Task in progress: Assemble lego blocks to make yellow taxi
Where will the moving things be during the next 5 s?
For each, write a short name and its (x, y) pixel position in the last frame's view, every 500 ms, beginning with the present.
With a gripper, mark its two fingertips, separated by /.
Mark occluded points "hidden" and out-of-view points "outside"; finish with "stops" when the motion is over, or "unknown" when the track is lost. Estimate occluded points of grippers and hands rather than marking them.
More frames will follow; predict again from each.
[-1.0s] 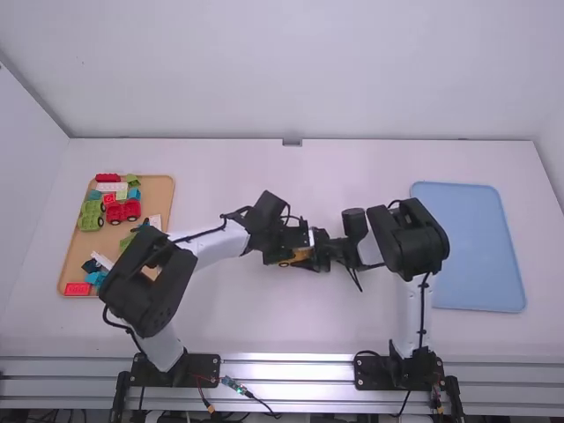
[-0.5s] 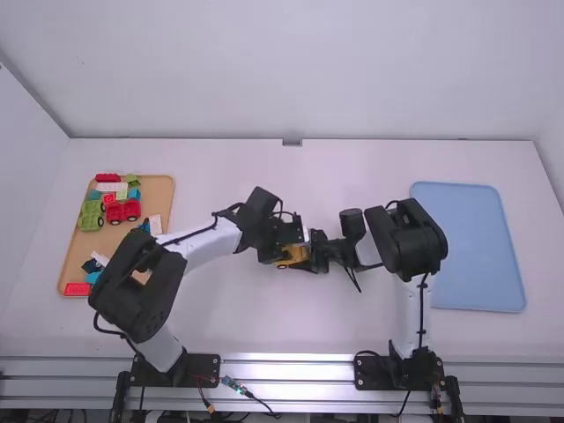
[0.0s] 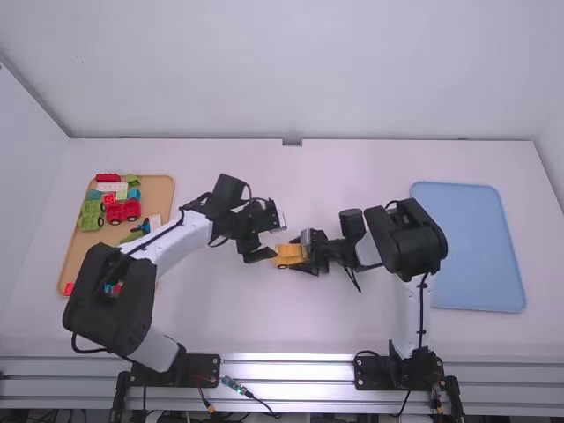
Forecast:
yellow lego taxi: (290, 256) (317, 242) (344, 229) (371, 216) (432, 228) hidden (449, 262) (449, 262) hidden hidden hidden
robot's left gripper: (270, 222)/(276, 255) (234, 215)/(247, 247) (232, 216)/(249, 245) (230, 209)/(249, 236) (223, 205)/(246, 227) (223, 205)/(246, 227) (223, 206)/(247, 227) (218, 210)/(245, 223) (203, 209)/(239, 217) (179, 201)/(213, 205) (168, 206)/(189, 208)
robot's right gripper: (290, 266)/(290, 244) (284, 269)/(284, 245) (287, 256)/(289, 239) (361, 221)/(376, 211) (427, 234)/(447, 237) (442, 237)/(462, 243) (436, 235)/(472, 246) (436, 224)/(474, 237) (390, 206)/(432, 208) (394, 205)/(429, 206) (397, 209)/(419, 209)

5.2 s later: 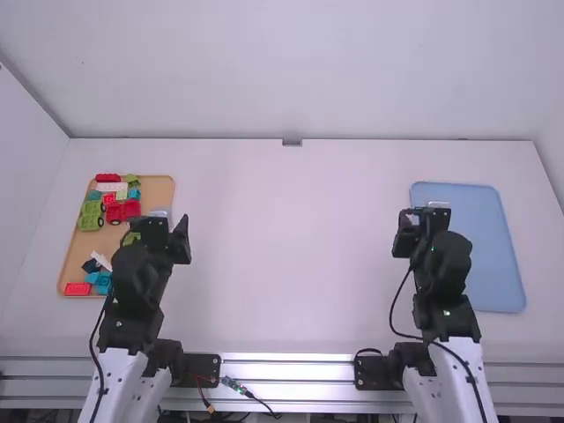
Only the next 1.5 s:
robot's left gripper: (171, 216)/(186, 216) (183, 242)/(186, 242) (183, 243)/(183, 243) unknown
robot's right gripper: (401, 212)/(417, 213) (402, 239)/(404, 239) (400, 247)/(400, 247) unknown

